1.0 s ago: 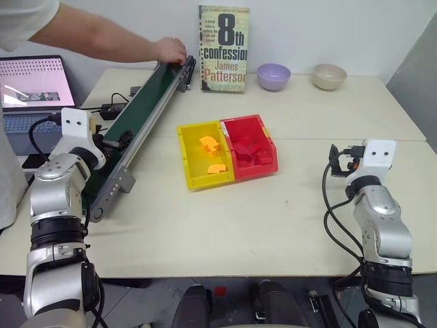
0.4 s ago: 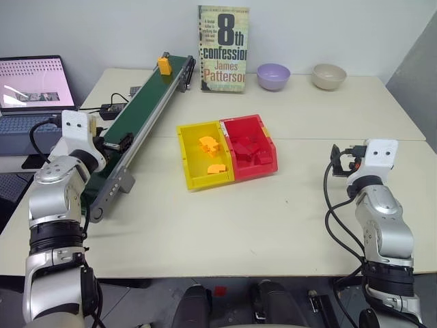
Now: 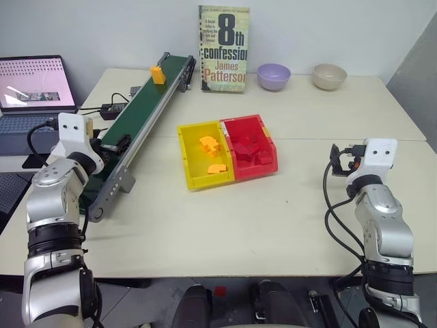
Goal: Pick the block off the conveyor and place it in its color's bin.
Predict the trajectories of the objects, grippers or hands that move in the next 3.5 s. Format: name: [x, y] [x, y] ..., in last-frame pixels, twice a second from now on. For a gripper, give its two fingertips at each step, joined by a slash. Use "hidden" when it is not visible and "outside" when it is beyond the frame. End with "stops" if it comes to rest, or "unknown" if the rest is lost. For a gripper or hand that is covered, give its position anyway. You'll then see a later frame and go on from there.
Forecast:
yellow-orange block: [158, 75] [150, 87] [135, 105] [122, 122] [104, 141] [137, 142] [180, 140] [197, 159]
left gripper: [98, 131]/[128, 136] [102, 126]/[131, 130] [103, 124]/[131, 128] [104, 127]/[132, 130] [98, 134]/[124, 137] [138, 131]/[156, 136] [189, 124]/[202, 133] [207, 119]/[219, 131]
right gripper: [333, 143]/[373, 143] [238, 168]/[253, 137] [236, 163]/[252, 133] [238, 165]/[254, 135] [239, 164]/[255, 135] [246, 169]/[264, 141] [254, 175]/[275, 148] [260, 176]/[283, 149]

